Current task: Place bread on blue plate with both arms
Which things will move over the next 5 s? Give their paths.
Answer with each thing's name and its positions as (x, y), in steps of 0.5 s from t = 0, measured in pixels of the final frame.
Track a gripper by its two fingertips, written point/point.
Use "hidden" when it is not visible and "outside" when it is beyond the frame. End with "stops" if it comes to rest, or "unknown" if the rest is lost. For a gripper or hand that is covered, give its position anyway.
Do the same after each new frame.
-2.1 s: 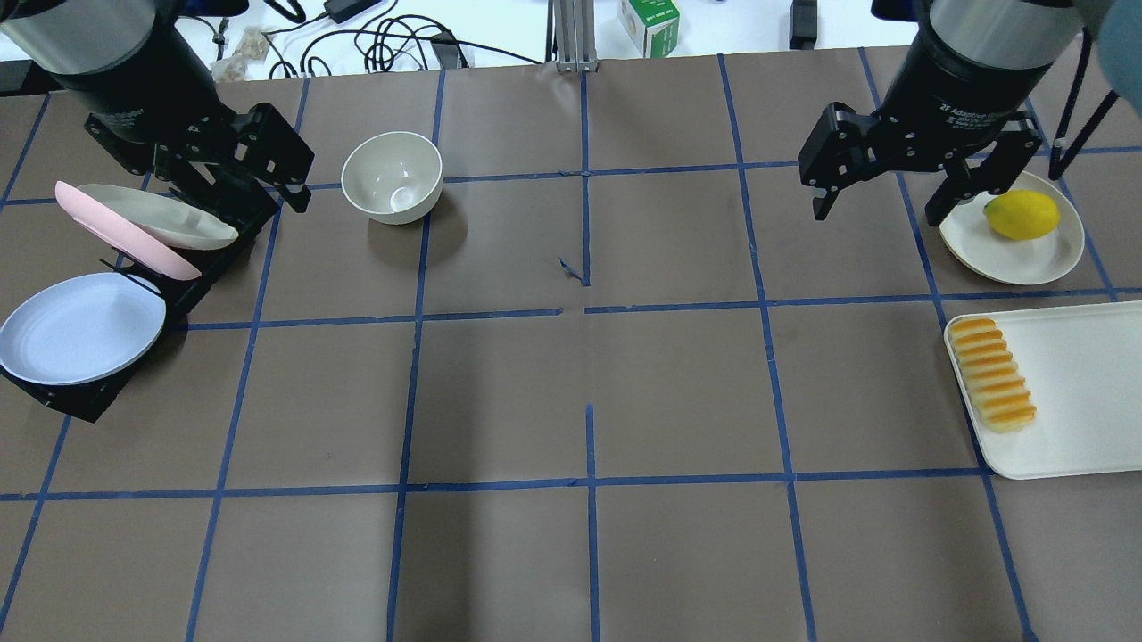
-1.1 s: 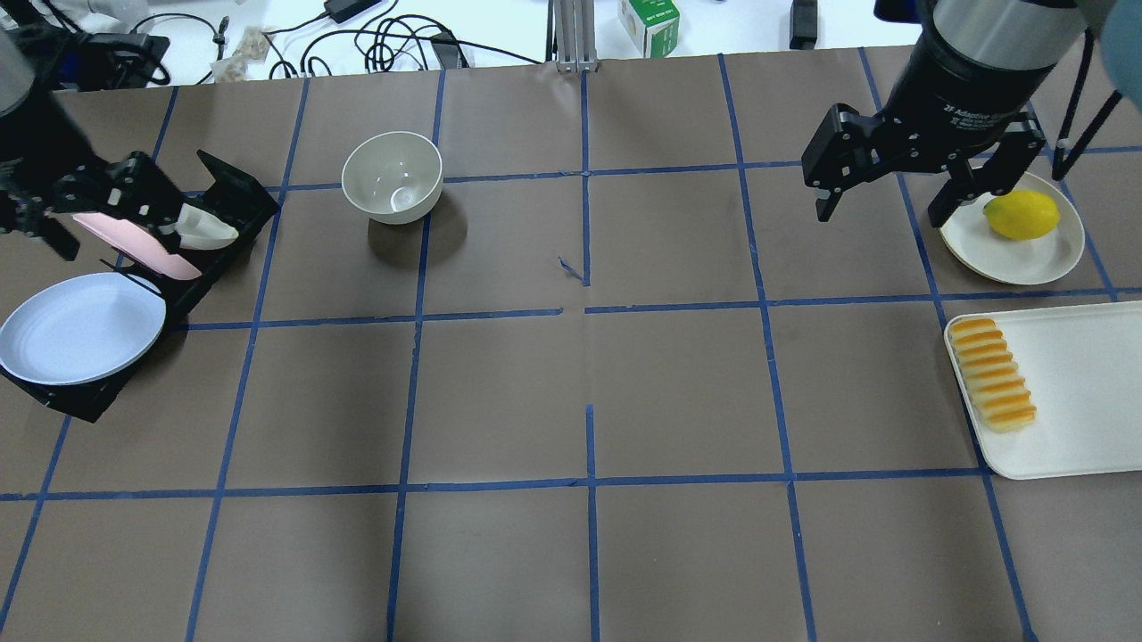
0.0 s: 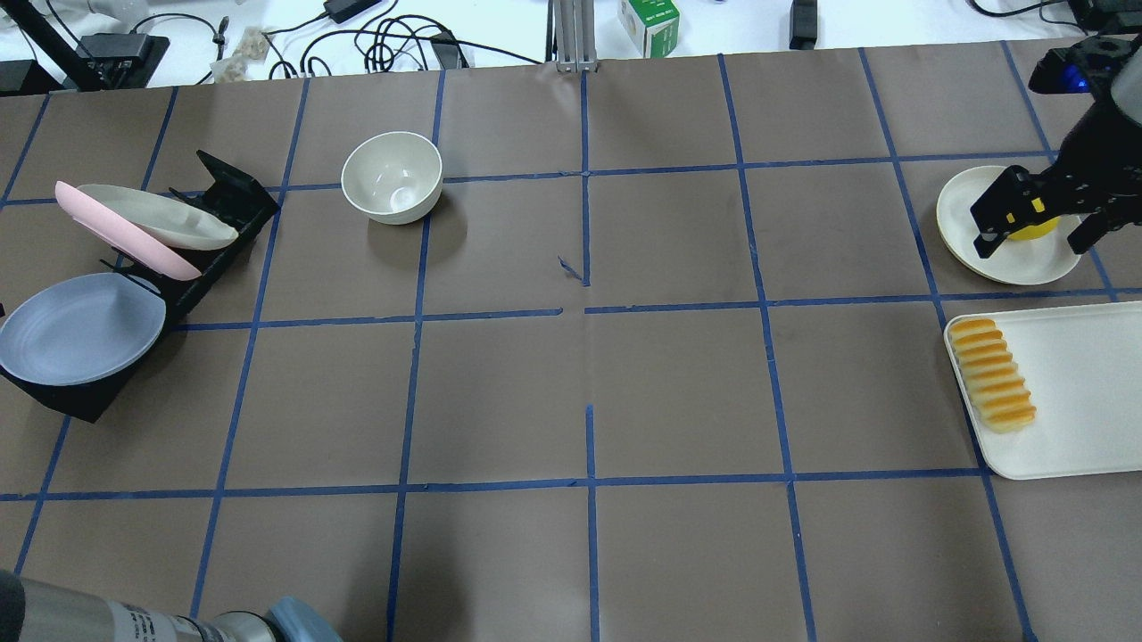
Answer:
blue plate: (80, 328) (80, 328) (81, 328) (85, 327) (82, 325) (64, 330) (147, 354) (329, 355) (481, 321) (549, 330) (588, 333)
ridged golden bread: (992, 373) (992, 373) (992, 373) (992, 373) (992, 373) (995, 373) (1006, 368) (1032, 337) (998, 289) (947, 261) (880, 240)
robot's left gripper: outside outside/(25, 325) outside/(37, 345) (16, 357)/(20, 354) (6, 352)/(6, 352) outside (61, 376)/(61, 376) (253, 367)/(253, 367) (414, 336)/(414, 336) (491, 353)/(491, 353) (527, 360)/(527, 360)
robot's right gripper: (979, 251)/(1067, 248) (983, 277)/(1060, 268) (975, 314)/(1042, 303) (957, 334)/(1021, 324) (967, 355)/(1029, 347) (969, 365)/(1013, 360) (991, 360)/(1000, 359) (1021, 324)/(1030, 324) (987, 273)/(994, 273) (935, 244)/(943, 244) (879, 217)/(886, 218)

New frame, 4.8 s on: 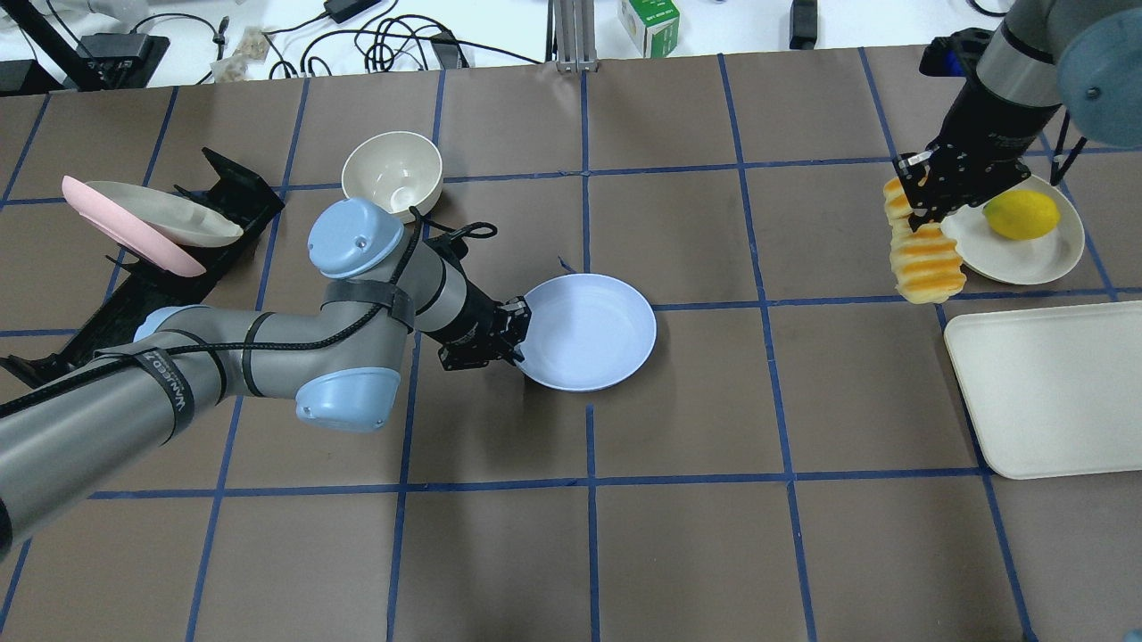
ridged golden bread: (923, 243) (800, 236) (696, 284) (630, 318) (602, 340) (592, 353) stops
robot's left gripper: (520, 359)/(520, 359) (492, 339)/(518, 323) (381, 302)/(447, 279) (272, 253)/(359, 243) (247, 220)/(342, 216) (243, 223)/(339, 221) (240, 224)/(336, 220) (236, 220)/(332, 217) (241, 196)/(337, 191) stops
robot's right gripper: (912, 227)/(919, 227) (797, 211)/(804, 212) (690, 258)/(697, 258) (604, 299)/(610, 299) (588, 324)/(594, 324) (586, 338)/(601, 338) (561, 320)/(625, 321) (619, 266)/(691, 273) (735, 241)/(822, 246) (789, 237)/(884, 245) (793, 238)/(889, 247)

